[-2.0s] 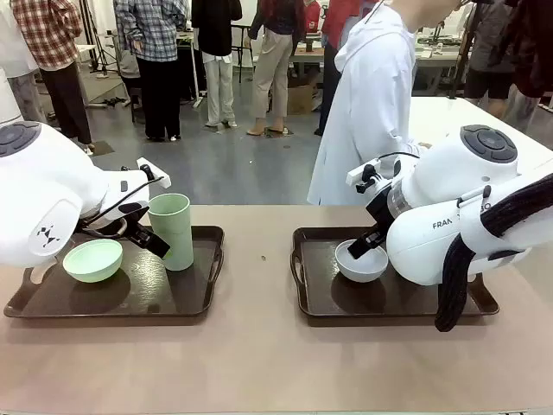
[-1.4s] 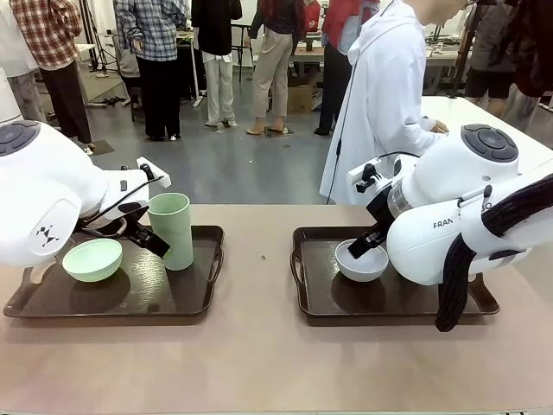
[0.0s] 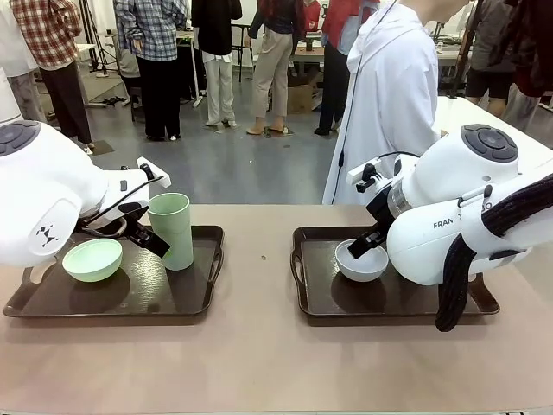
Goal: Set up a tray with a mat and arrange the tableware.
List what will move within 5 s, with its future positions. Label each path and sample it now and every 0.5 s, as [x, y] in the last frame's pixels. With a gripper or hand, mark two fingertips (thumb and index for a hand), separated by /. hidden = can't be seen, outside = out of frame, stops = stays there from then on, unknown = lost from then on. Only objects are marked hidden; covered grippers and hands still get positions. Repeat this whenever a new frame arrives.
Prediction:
beige cloth mat: [446, 138] hidden hidden hidden [457, 130] [447, 136] [422, 142] [388, 149] [365, 162] [361, 174] [366, 180]
hand on the left: outside outside outside [467, 126]/[473, 133] [462, 132]/[466, 140] [439, 139]/[445, 143] [407, 145]/[412, 146] [367, 150]/[369, 152] [336, 156]/[335, 161] [331, 162]/[326, 168] [335, 164]/[329, 170]
hand on the right: outside outside outside [456, 108]/[463, 111] [453, 117]/[461, 120] [443, 122]/[451, 125] [423, 127]/[429, 129] [395, 134]/[402, 135] [381, 148]/[390, 148] [386, 163]/[395, 165] [393, 169]/[403, 173]
robot's left gripper: [163, 255]/[135, 237] [148, 251]/[117, 233] [126, 268]/[93, 248] [116, 271]/[82, 251] [114, 267]/[80, 250] [89, 229]/[61, 231] [21, 190]/[7, 215] outside outside stops
robot's right gripper: [382, 234]/[353, 253] [385, 232]/[356, 254] [440, 265]/[406, 292] [445, 271]/[409, 296] [459, 267]/[421, 289] [529, 270]/[496, 262] outside/[542, 244] outside outside stops

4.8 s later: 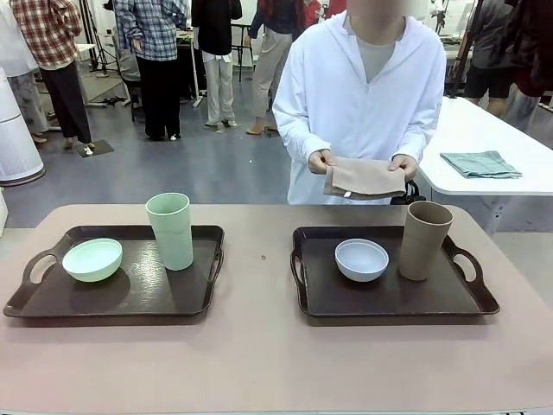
beige cloth mat: [365, 179] [368, 181] [366, 182] [356, 182] [344, 182] [347, 180] [362, 177] [358, 180] [360, 185] [362, 189] [372, 187]
hand on the left: [334, 163]/[328, 169] [337, 164]/[331, 171] [334, 166]/[329, 172] [326, 166]/[321, 173] [327, 156]/[322, 164] [343, 144]/[340, 151] [361, 143]/[359, 150] [364, 144]/[358, 151] [349, 150]/[344, 156] [335, 156]/[329, 161] [317, 156]/[313, 162]
hand on the right: [391, 169]/[402, 172] [395, 170]/[406, 174] [394, 170]/[404, 174] [383, 169]/[393, 173] [379, 167]/[384, 172] [376, 157]/[378, 165] [367, 142]/[371, 152] [369, 138]/[376, 150] [387, 147]/[394, 156] [406, 156]/[412, 162] [435, 160]/[442, 163]
robot's left gripper: outside outside outside outside outside [8, 210]/outside [93, 177]/[65, 184] [200, 195]/[160, 195] [243, 198]/[198, 202] [243, 198]/[198, 202] [275, 196]/[232, 197]
robot's right gripper: outside outside outside outside outside outside [537, 234]/[535, 237] [509, 212]/[507, 219] [500, 216]/[495, 223] [501, 214]/[496, 221] [494, 224]/[504, 242]

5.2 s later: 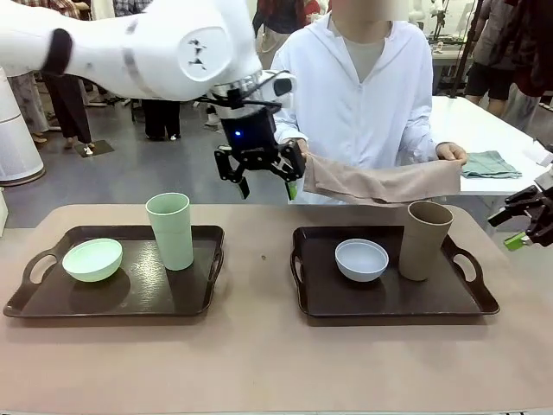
beige cloth mat: [382, 182] [370, 178] [354, 166] [354, 160] [357, 158] [360, 161] [362, 164] [359, 165] [357, 166] [357, 166] [362, 159]
hand on the left: [308, 154]/[305, 160] [323, 134]/[320, 139] [353, 105]/[347, 112] [375, 96]/[367, 102] [362, 99]/[356, 105] outside [374, 118]/[368, 125] [374, 120]/[368, 126] [354, 119]/[349, 125] [322, 117]/[317, 123] [300, 112]/[295, 116]
hand on the right: [453, 159]/[461, 162] [434, 173]/[443, 177] [403, 156]/[408, 162] [371, 115]/[369, 123] [377, 117]/[378, 123] [385, 119]/[385, 125] [382, 120]/[383, 127] [376, 121]/[379, 128] [386, 124]/[391, 130] [407, 128]/[413, 132] [433, 119]/[435, 125]
robot's left gripper: [290, 197]/[246, 196] [310, 217]/[266, 214] [314, 219]/[270, 216] [325, 228]/[281, 224] [336, 230]/[295, 226] [344, 240]/[304, 237] [346, 246]/[306, 244] [351, 257]/[312, 254] [341, 258]/[327, 257] [336, 259]/[333, 259] [336, 258]/[334, 258]
robot's right gripper: [492, 225]/[507, 246] [459, 216]/[474, 240] [456, 218]/[471, 242] [447, 220]/[461, 244] [440, 227]/[454, 249] [427, 229]/[441, 252] [419, 235]/[433, 259] [413, 239]/[426, 262] [411, 241]/[420, 259] [409, 242]/[418, 259] [410, 249]/[412, 253]

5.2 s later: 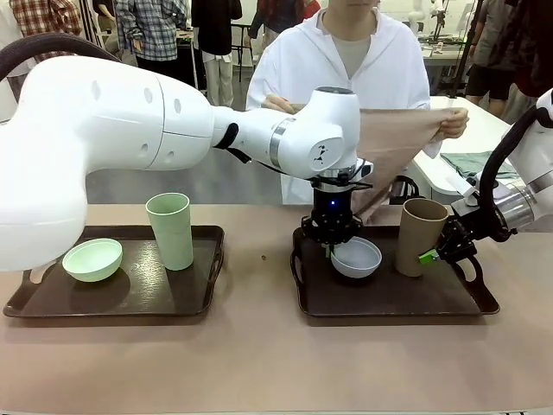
pale blue bowl: [356, 257] [357, 226] [351, 206] [347, 191] [348, 192] [349, 192] [349, 192] [349, 192] [346, 199] [344, 211] [346, 229]
tall brown cup: [420, 236] [429, 214] [436, 193] [442, 176] [442, 175] [442, 174] [442, 174] [442, 174] [440, 185] [436, 200] [428, 217]
beige cloth mat: [365, 154] [359, 131] [361, 178] [366, 223] [379, 256] [393, 290] [392, 287] stops
hand on the left: [295, 110]/[289, 112] [279, 48]/[274, 54] [290, 130]/[284, 135] [298, 199]/[289, 205] [291, 220]/[279, 233] [284, 242]/[270, 260] [289, 218]/[279, 231] [293, 195]/[288, 202] outside outside outside
hand on the right: [446, 112]/[444, 119] [449, 56]/[448, 64] [441, 133]/[442, 140] [436, 198]/[442, 206] [447, 222]/[462, 235] [459, 245]/[482, 264] [424, 217]/[437, 231] [390, 189]/[392, 198] outside outside outside
robot's left gripper: [333, 256]/[331, 256] [330, 225]/[328, 225] [320, 190]/[318, 190] [318, 191]/[316, 191] [319, 191]/[317, 191] [319, 191]/[317, 191] [319, 191]/[317, 191] [319, 191]/[317, 191] [319, 192]/[317, 192] [316, 217]/[315, 218] [316, 242]/[314, 242]
robot's right gripper: [409, 240]/[419, 260] [416, 221]/[428, 241] [425, 183]/[439, 208] [425, 181]/[438, 207] [425, 180]/[439, 206] [425, 180]/[439, 206] [425, 180]/[439, 206] [425, 180]/[439, 206] [425, 181]/[439, 206] [419, 216]/[432, 239] [413, 228]/[425, 249]

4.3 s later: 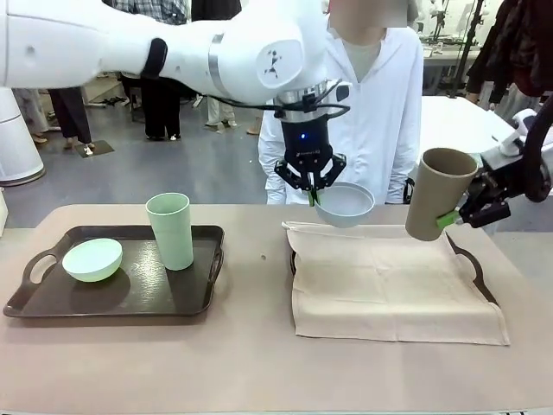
pale blue bowl: [344, 204] [345, 222] [346, 240] [346, 247] [346, 250] [343, 255] stops
tall brown cup: [439, 193] [431, 210] [423, 227] [421, 233] [419, 236] stops
teal cloth mat: [480, 165] [480, 165] [480, 165] [480, 165] [480, 165] [480, 165] [480, 165] [480, 165] [480, 165] [479, 165] [467, 164]
hand on the left: outside outside outside outside outside outside [406, 189]/[405, 197] [447, 178]/[448, 186] [488, 166]/[490, 175] [498, 163]/[500, 171] [475, 164]/[477, 171]
hand on the right: outside outside outside outside outside outside [383, 162]/[388, 162] [412, 154]/[418, 155] [441, 146]/[447, 148] [458, 145]/[465, 148] outside
robot's left gripper: [317, 204]/[315, 204] [314, 237]/[312, 237] [322, 244]/[320, 244] [322, 245]/[320, 245] [322, 249]/[320, 249] [325, 251]/[314, 251] [335, 247]/[299, 247] [334, 235]/[301, 237] [323, 222]/[287, 222] [299, 199]/[260, 198] [282, 189]/[241, 189]
robot's right gripper: [423, 199]/[437, 223] [414, 228]/[427, 249] [411, 234]/[423, 254] [409, 237]/[421, 257] [409, 239]/[420, 259] [407, 242]/[419, 263] [414, 238]/[427, 261] [438, 234]/[448, 253] [474, 212]/[467, 223] [498, 188]/[474, 201] [471, 172]/[442, 184]

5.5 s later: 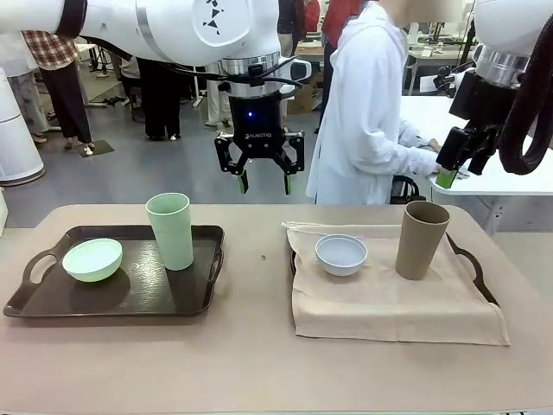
teal cloth mat: [444, 162] [420, 157] [400, 163] [357, 164] [275, 159] [224, 158] [188, 165] [179, 172] [164, 175] [146, 177] [141, 174]
hand on the left: [445, 164]/[448, 169] [406, 153]/[408, 159] [379, 149]/[378, 155] [334, 148]/[330, 155] [256, 138]/[251, 143] [213, 141]/[207, 142] [182, 147]/[174, 147] [169, 151]/[161, 150] [149, 154]/[139, 154] [126, 156]/[115, 157] [117, 155]/[104, 156]
hand on the right: [435, 145]/[442, 151] [421, 141]/[426, 142] [410, 147]/[417, 146] [375, 150]/[383, 150] [298, 145]/[301, 150] [246, 147]/[248, 154] [211, 158]/[213, 165] [203, 165]/[209, 171] [193, 164]/[200, 170] [181, 162]/[188, 168] [179, 158]/[187, 165]
robot's left gripper: [288, 192]/[247, 191] [288, 192]/[247, 191] [288, 192]/[247, 191] [229, 194]/[190, 194] [121, 199]/[84, 204] [94, 198]/[56, 205] [63, 192]/[27, 206] [16, 185]/outside outside outside outside
robot's right gripper: [473, 173]/[444, 186] [473, 173]/[444, 186] [473, 173]/[444, 186] [498, 175]/[465, 184] [544, 202]/[503, 204] outside/[518, 217] outside/[543, 214] outside outside outside outside

